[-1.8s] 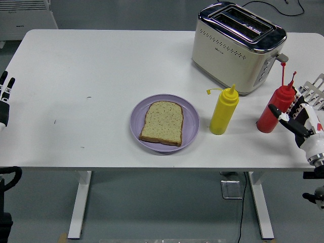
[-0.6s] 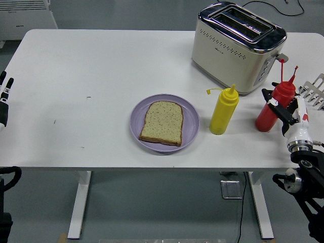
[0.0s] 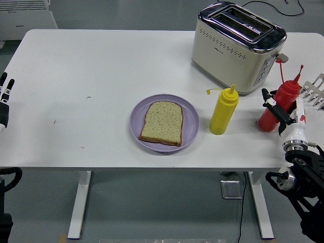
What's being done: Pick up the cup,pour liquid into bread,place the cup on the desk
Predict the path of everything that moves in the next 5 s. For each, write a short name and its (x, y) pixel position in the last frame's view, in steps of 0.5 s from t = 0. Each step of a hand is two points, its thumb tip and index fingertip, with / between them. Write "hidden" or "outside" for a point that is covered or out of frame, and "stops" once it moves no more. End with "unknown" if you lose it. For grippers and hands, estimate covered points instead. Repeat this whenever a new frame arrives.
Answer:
red squeeze bottle: (280, 104) (293, 97) (305, 68) (286, 35) (241, 31) (223, 32) (227, 29) (218, 38) (241, 21) (321, 2) (322, 55)
right robot hand: (263, 90)/(277, 91) (278, 80)/(293, 85) (285, 51)/(301, 54) (263, 33)/(277, 23) (223, 44)/(224, 22) (209, 49)/(200, 23) (213, 46)/(201, 19) (207, 54)/(197, 29) (226, 36)/(224, 17) (290, 2)/(307, 0) (315, 21)/(323, 23)

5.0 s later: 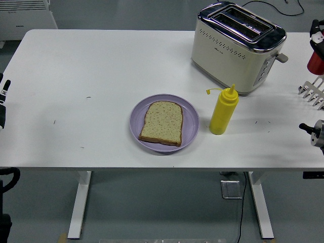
red squeeze bottle: (322, 55) (320, 83) (312, 86) (294, 94) (281, 101) (277, 105) (276, 103) (275, 104) (273, 106) stops
right robot hand: (315, 21)/(323, 23) (322, 51)/(323, 58) (303, 68)/(315, 70) (280, 78)/(292, 80) (267, 86)/(279, 88) (263, 90)/(274, 91) (263, 89)/(274, 90) (262, 90)/(273, 91) (260, 92)/(271, 93) stops

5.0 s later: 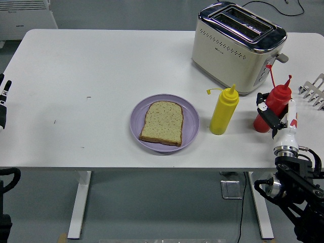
right robot hand: (259, 94)/(270, 94) (260, 94)/(271, 94) (257, 95)/(268, 95) (258, 97)/(280, 86) (264, 100)/(291, 82) (284, 104)/(306, 89) outside outside outside outside outside

